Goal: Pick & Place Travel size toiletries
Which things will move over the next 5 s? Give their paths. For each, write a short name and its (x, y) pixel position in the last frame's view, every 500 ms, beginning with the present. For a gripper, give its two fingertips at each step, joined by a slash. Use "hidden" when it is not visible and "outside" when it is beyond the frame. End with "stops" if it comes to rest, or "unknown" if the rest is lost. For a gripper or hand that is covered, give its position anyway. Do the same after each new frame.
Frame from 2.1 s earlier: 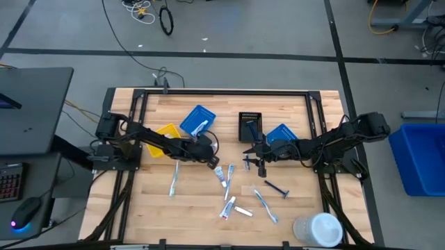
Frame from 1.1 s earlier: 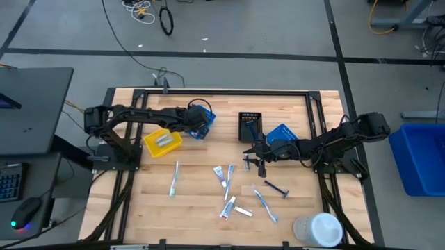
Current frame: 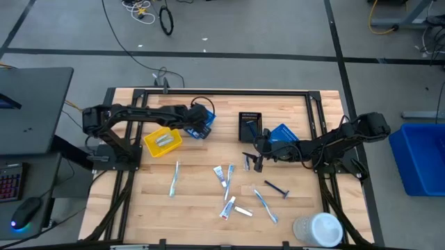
robot's left gripper: (198, 120)/(203, 124) (212, 124)/(214, 130) (216, 129)/(217, 135) stops
robot's right gripper: (242, 153)/(246, 141) (243, 171)/(242, 159) (268, 191)/(270, 180) (273, 189)/(274, 182) (267, 189)/(267, 187) (251, 150)/(251, 148) (245, 124)/(246, 123) (246, 124)/(249, 122) (244, 129)/(247, 124) (241, 157)/(243, 149) (258, 197)/(262, 189)

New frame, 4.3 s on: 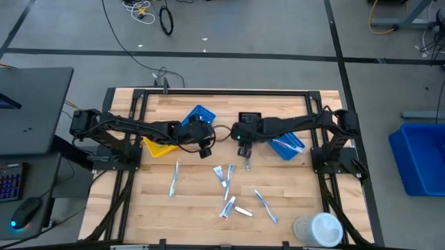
wrapped blue toothbrush: (266, 206) (265, 206) (265, 206) (265, 203) (265, 197) (266, 194) (269, 189) (276, 175) (284, 162) (287, 153) (287, 149)
robot's right gripper: (241, 140)/(243, 133) (253, 186)/(256, 177) (260, 199)/(263, 191) (255, 194)/(256, 193) (262, 187)/(262, 187) (265, 182)/(265, 182) (266, 196)/(271, 190) (268, 198)/(270, 195) (274, 172)/(274, 172) (290, 147)/(290, 147) (292, 145)/(294, 141)

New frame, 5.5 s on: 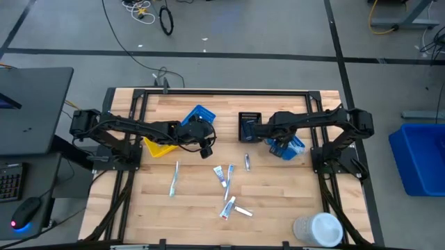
silver nail clipper: (247, 162) (247, 162) (247, 162) hidden hidden hidden hidden hidden hidden (235, 142) (235, 142)
robot's left gripper: (214, 132)/(216, 137) (214, 133)/(217, 138) (215, 141)/(218, 146) (216, 154)/(217, 160) (216, 151)/(218, 156) (215, 149)/(218, 155) (215, 149)/(218, 155) (215, 148)/(218, 154) (215, 148)/(218, 153) (220, 144)/(223, 150) (231, 145)/(233, 154)
robot's right gripper: (286, 143)/(289, 136) (254, 145)/(258, 139) (230, 148)/(231, 141) (237, 152)/(238, 145) (243, 159)/(246, 153) (247, 157)/(251, 153) (246, 157)/(250, 153) (244, 158)/(248, 154) (240, 161)/(241, 159) (236, 141)/(236, 138) (235, 145)/(235, 141)

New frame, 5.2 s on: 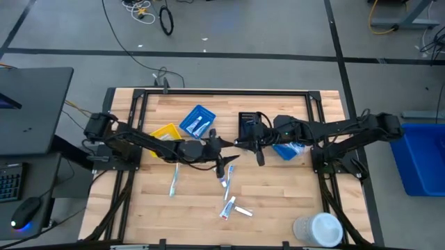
silver nail clipper: (235, 142) (230, 145) (230, 146) (230, 147) hidden hidden hidden hidden (165, 142) stops
robot's left gripper: (236, 144)/(239, 155) (241, 144)/(243, 155) (240, 147)/(242, 154) (239, 149)/(240, 152) (209, 143)/(210, 145) (153, 140)/(156, 141) (159, 143)/(162, 144) (160, 139)/(164, 141) (178, 128)/(182, 131) (219, 149)/(219, 154) (225, 172)/(223, 180)

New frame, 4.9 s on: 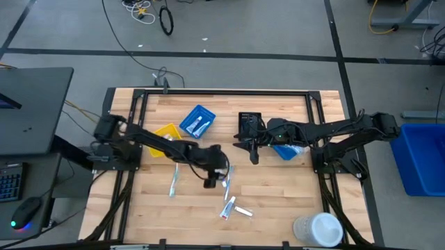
white and blue toothpaste tube: (220, 176) (220, 176) (224, 174) hidden hidden hidden hidden hidden hidden (194, 122) (194, 122)
robot's left gripper: (227, 168)/(226, 176) (223, 172)/(219, 181) (223, 172)/(221, 175) (219, 161)/(219, 162) (199, 124)/(199, 125) (197, 119)/(197, 120) (196, 119)/(199, 122) (200, 118)/(203, 123) (206, 138)/(207, 142) (210, 151)/(211, 155) (210, 151)/(210, 155)
robot's right gripper: (233, 144)/(234, 137) (235, 147)/(236, 140) (235, 147)/(236, 140) (235, 147)/(236, 140) (235, 147)/(236, 140) (235, 147)/(236, 140) (235, 147)/(236, 140) (237, 148)/(238, 142) (236, 165)/(234, 157) (233, 180)/(229, 171) (235, 174)/(231, 163)

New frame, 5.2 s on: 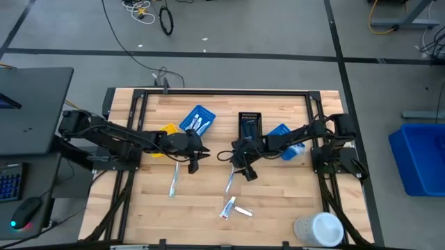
wrapped blue and white toothbrush: (232, 175) (233, 174) (235, 172) (246, 164) (282, 144) (284, 144) stops
robot's right gripper: (235, 173)/(230, 162) (240, 169)/(236, 159) (243, 168)/(241, 163) (251, 167)/(250, 163) (297, 150)/(299, 147) (298, 149)/(301, 145) (287, 152)/(292, 145) (248, 157)/(249, 148) (246, 176)/(245, 167) (238, 199)/(236, 188) (239, 213)/(240, 203)

